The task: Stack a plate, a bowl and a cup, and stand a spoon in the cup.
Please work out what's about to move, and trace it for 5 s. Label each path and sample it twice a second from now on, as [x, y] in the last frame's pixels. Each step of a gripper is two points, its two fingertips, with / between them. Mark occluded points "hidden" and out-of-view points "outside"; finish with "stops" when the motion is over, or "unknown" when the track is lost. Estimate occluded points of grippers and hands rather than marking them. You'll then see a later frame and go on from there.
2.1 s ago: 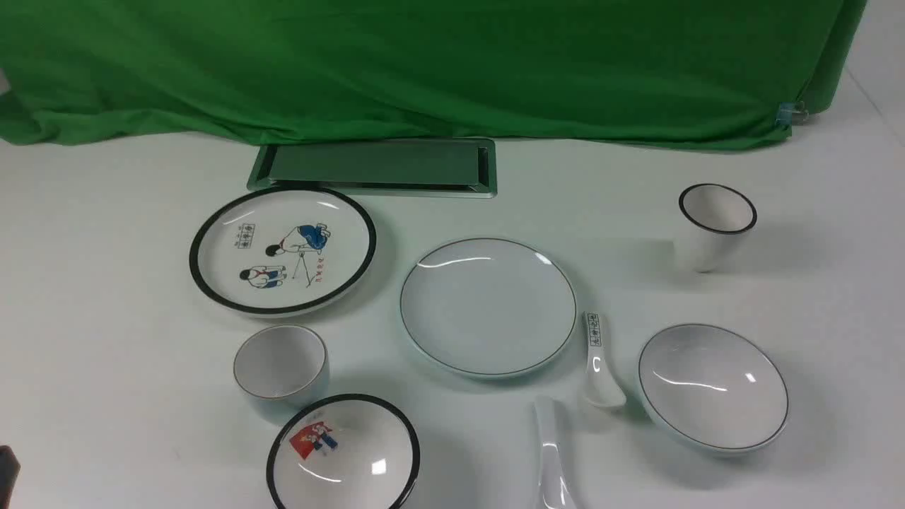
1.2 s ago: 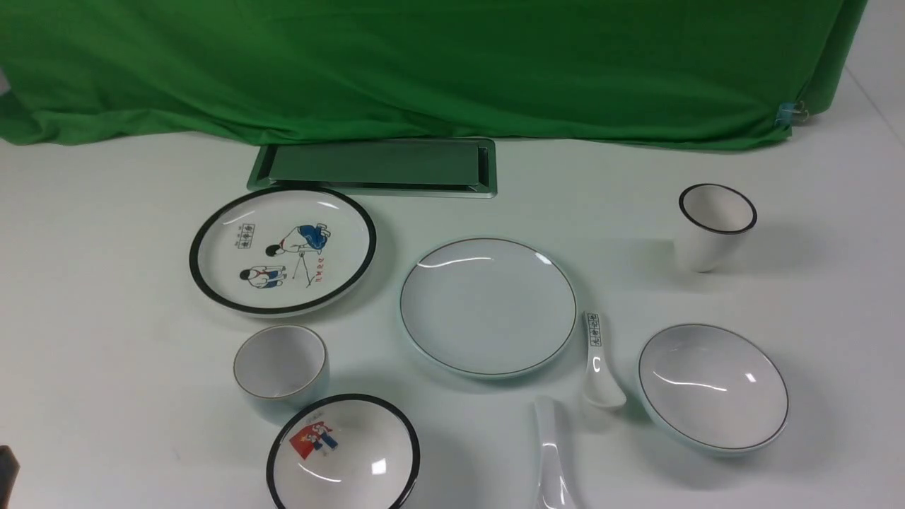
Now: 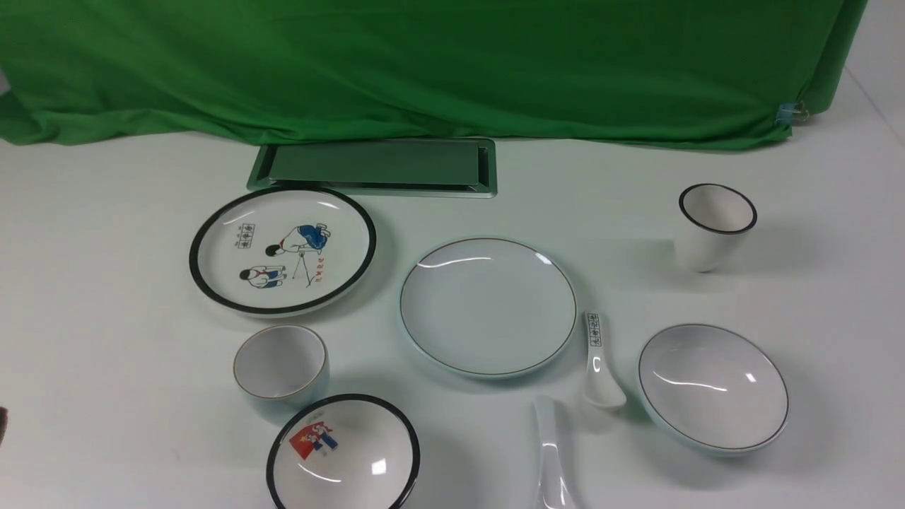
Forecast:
pale blue bowl: [713, 389] [713, 389] [713, 389] [700, 380] [636, 333] [572, 287] [513, 256] [485, 279] stops
pale blue cup: [281, 372] [281, 372] [281, 372] [281, 372] [281, 372] [281, 372] [281, 372] [281, 372] [283, 370] [289, 360] [392, 237]
robot's left gripper: outside outside [59, 330]/[59, 330] [301, 352]/[301, 352] [362, 332]/[362, 332] [345, 308]/[345, 308] [272, 284]/[272, 284] [214, 274]/[214, 275] [200, 308]/[254, 328] [254, 368]/[263, 371] [377, 210]/[379, 211]
robot's right gripper: outside outside outside [799, 373]/[808, 370] [746, 397]/[784, 388] [728, 273]/[734, 271] [546, 233]/[551, 231] [527, 259]/[536, 255] [542, 201]/[585, 174] [610, 160]/[659, 124] [646, 115]/[701, 75]

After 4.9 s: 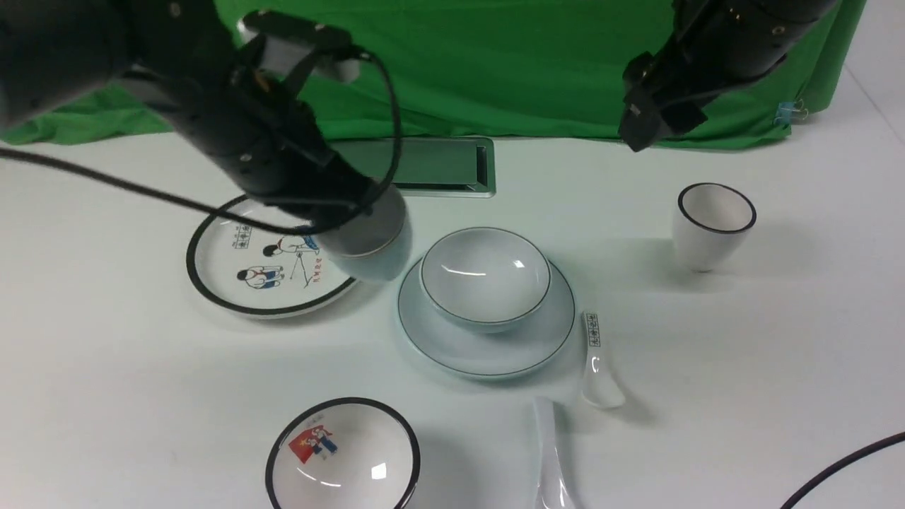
pale blue cup: [366, 235] [495, 247] [485, 266] stops
plain white ceramic spoon: [553, 462] [553, 462] [553, 462] [553, 462] [553, 462] [553, 462] [536, 380] [494, 174] [491, 140] [480, 202] [475, 222]
robot's left gripper: [336, 217]/[338, 218] [471, 226]/[473, 227] [445, 230]/[470, 244] [279, 24]/[330, 51] [170, 292]/[177, 295] [154, 386]/[159, 388] [169, 384]/[176, 387] [179, 357]/[187, 362] [175, 303]/[185, 309] [182, 268]/[194, 275] [95, 318]/[110, 324]
robot's right gripper: [633, 134]/[686, 96] [687, 62]/[750, 17] [681, 173]/[735, 129] [686, 281]/[741, 240] [525, 414]/[577, 367] [512, 448]/[568, 419] [535, 444]/[550, 437] [448, 144]/[465, 130] [474, 98]/[491, 92] [461, 160]/[482, 153] [524, 39]/[533, 36]

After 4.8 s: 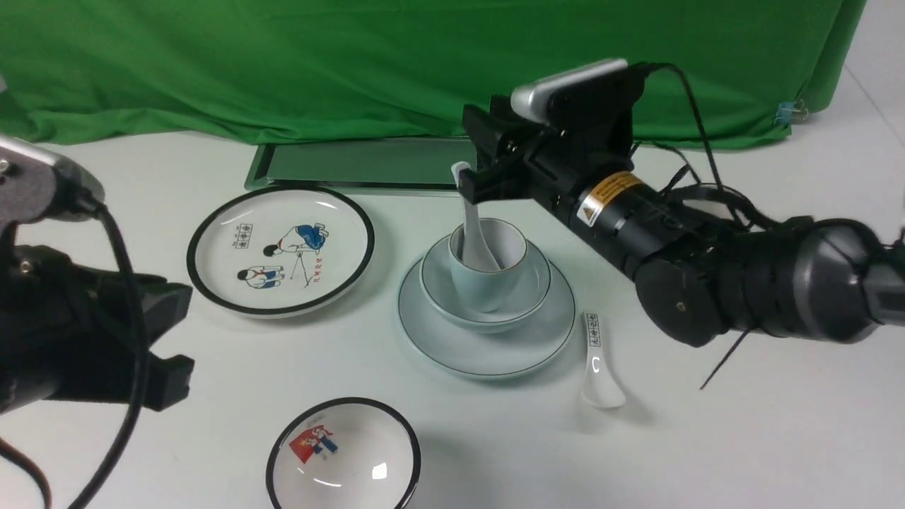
robot's left gripper: [164, 292]/[177, 297] [3, 421]/[18, 427] outside outside outside outside outside outside outside outside [7, 451]/[7, 451]
robot's right gripper: [470, 114]/[495, 105] [634, 44]/[635, 44] [818, 133]/[819, 132] [857, 177]/[860, 175] outside outside outside outside outside stops

